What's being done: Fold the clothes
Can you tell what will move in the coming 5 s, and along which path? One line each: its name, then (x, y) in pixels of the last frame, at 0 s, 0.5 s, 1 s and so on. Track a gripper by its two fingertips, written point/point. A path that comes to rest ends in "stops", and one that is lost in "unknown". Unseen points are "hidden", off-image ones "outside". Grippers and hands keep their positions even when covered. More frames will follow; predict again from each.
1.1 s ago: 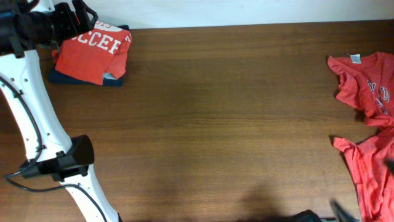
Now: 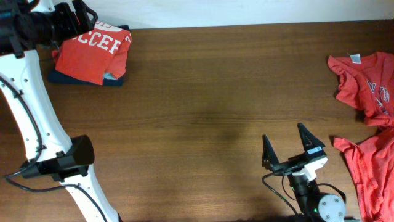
robot's left gripper: (66, 31)/(96, 17) (66, 31)/(96, 17) (66, 31)/(96, 17) (66, 31)/(96, 17) (73, 53)/(106, 40) (120, 179)/(149, 165) (127, 163)/(153, 156) (121, 128)/(148, 126) (120, 143)/(147, 143) (101, 152)/(130, 145) (95, 149)/(127, 143)
robot's right gripper: (266, 135)/(299, 124) (272, 136)/(303, 132) stops

